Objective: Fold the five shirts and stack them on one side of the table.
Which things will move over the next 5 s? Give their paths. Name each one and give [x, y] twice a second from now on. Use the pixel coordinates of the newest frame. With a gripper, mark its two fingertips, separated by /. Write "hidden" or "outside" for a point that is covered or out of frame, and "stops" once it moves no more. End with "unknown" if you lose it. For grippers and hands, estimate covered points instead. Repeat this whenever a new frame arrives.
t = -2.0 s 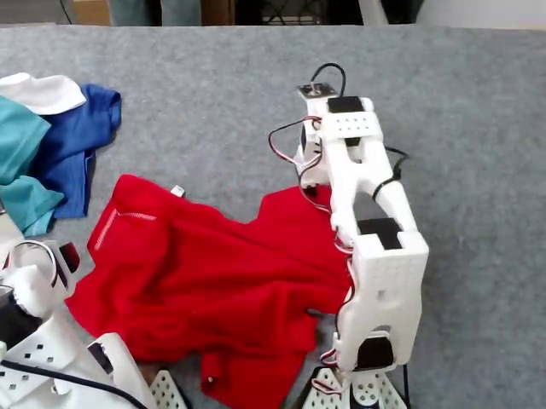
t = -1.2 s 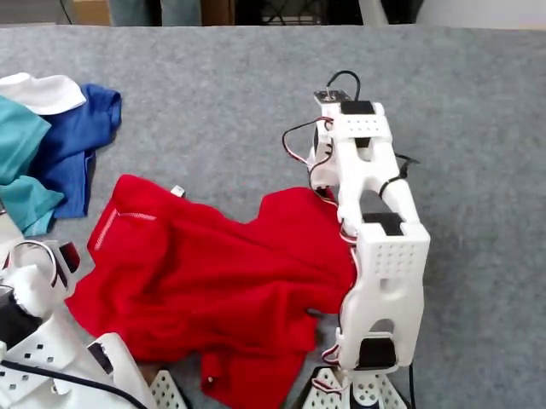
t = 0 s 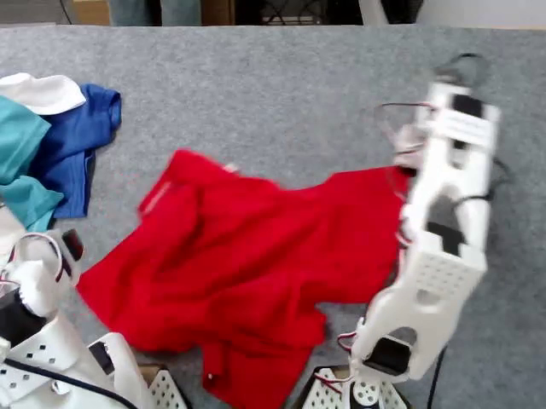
red shirt: [249, 264] [290, 256] [288, 256] [271, 256] [254, 256] [246, 256] stops
left gripper: [79, 250]/[65, 255] [113, 194]/[87, 196] [209, 215]/[172, 209] [161, 234]/[141, 234] [127, 252]/[113, 254] [117, 264]/[102, 265] [132, 242]/[104, 247] [147, 249]/[108, 252] [145, 239]/[108, 242] [168, 197]/[132, 206] [191, 155]/[157, 171]
right gripper: [409, 172]/[418, 174] [459, 170]/[467, 174] [454, 175]/[462, 178] [440, 175]/[461, 182] [417, 169]/[445, 177] [386, 167]/[417, 173] [381, 171]/[413, 176] [371, 229]/[402, 233] [386, 232]/[416, 238] [397, 210]/[428, 217] [409, 189]/[439, 196]

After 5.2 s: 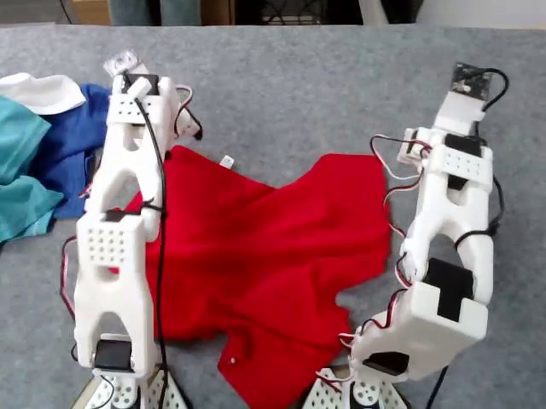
red shirt: [247, 256] [247, 256] [247, 256] [246, 257] [244, 257] [239, 256] [238, 256] [237, 260] [236, 264] stops
left gripper: [200, 138]/[167, 157] [194, 140]/[167, 156] [187, 143]/[166, 156] [176, 149]/[162, 157] [165, 155]/[157, 158] [147, 156]/[139, 159] [143, 151]/[136, 155] stops
right gripper: [414, 181]/[444, 187] [415, 181]/[444, 187] [413, 181]/[442, 187] [401, 183]/[427, 186] [389, 184]/[412, 185] [363, 167]/[381, 167] [369, 159]/[386, 160] [371, 203]/[388, 202] [373, 246]/[390, 243] [390, 236]/[418, 243] [355, 226]/[385, 226]

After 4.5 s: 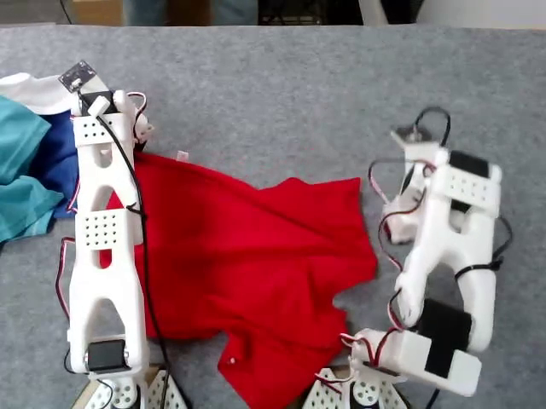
right gripper: [390, 236]/[418, 243] [355, 226]/[385, 226] [353, 237]/[383, 237] [359, 254]/[389, 255] [355, 233]/[387, 234] [351, 216]/[387, 217] [342, 222]/[385, 221] [337, 208]/[369, 206] [355, 166]/[374, 166] [358, 178]/[382, 178] [344, 237]/[369, 233]

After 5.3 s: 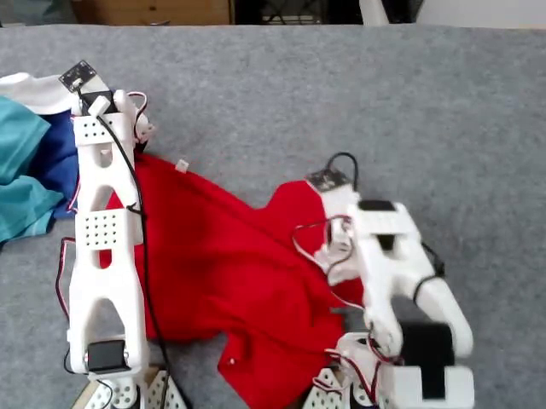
red shirt: [233, 269] [233, 268] [233, 267] [233, 267] [233, 267] [233, 267] [234, 266] [235, 266] [248, 251] [272, 237] [287, 234]
left gripper: [141, 151]/[134, 155] [140, 151]/[134, 155] [140, 151]/[133, 155] [140, 151]/[133, 155] [140, 151]/[133, 155] [140, 151]/[133, 155] [140, 151]/[133, 155] [140, 151]/[133, 155] [132, 134]/[124, 140] [157, 130]/[140, 141] [180, 171]/[159, 178]
right gripper: [350, 274]/[374, 269] [351, 239]/[378, 236] [353, 203]/[382, 203] [340, 192]/[372, 191] [329, 187]/[360, 186] [323, 186]/[352, 184] [329, 188]/[354, 186] [339, 188]/[354, 187] [375, 158]/[384, 159] [419, 142]/[428, 145] [444, 147]/[453, 149]

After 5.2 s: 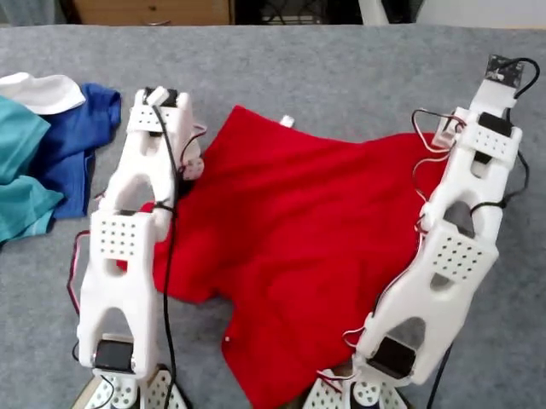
red shirt: [291, 234] [294, 239] [298, 243] stops
left gripper: [182, 195]/[163, 198] [185, 175]/[161, 177] [188, 155]/[159, 156] [204, 140]/[171, 141] [239, 139]/[213, 141] [245, 140]/[221, 141] [243, 146]/[222, 145] [245, 148]/[225, 145] [243, 141]/[224, 139] [240, 137]/[220, 135] [237, 135]/[218, 133]

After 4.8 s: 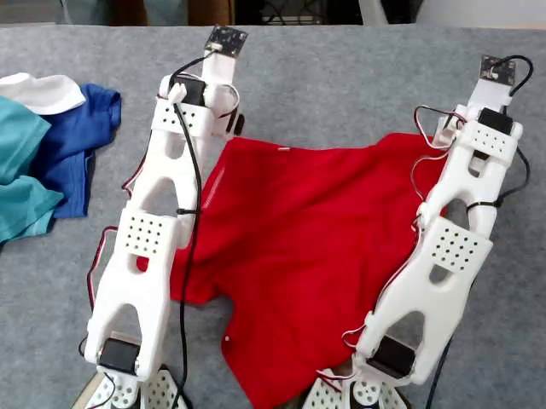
red shirt: [300, 247] [299, 245] [298, 243] [295, 239] [295, 239] [295, 239] [295, 239] [296, 239] [301, 195] [306, 151] [311, 107]
left gripper: [238, 134]/[218, 132] [235, 137]/[218, 135] [232, 141]/[217, 139] [231, 124]/[215, 124] [249, 112]/[223, 113] [251, 120]/[224, 118] [246, 131]/[226, 124] [240, 136]/[233, 133] [210, 97]/[202, 94] [180, 57]/[171, 56] [150, 17]/[141, 17]
right gripper: [449, 148]/[457, 151] [449, 148]/[457, 151] [449, 148]/[457, 151] [449, 148]/[457, 151] [449, 148]/[457, 151] [449, 148]/[457, 151] [449, 148]/[457, 151] [448, 148]/[456, 151] [466, 100]/[475, 103] [484, 52]/[493, 55] [502, 4]/[512, 7]

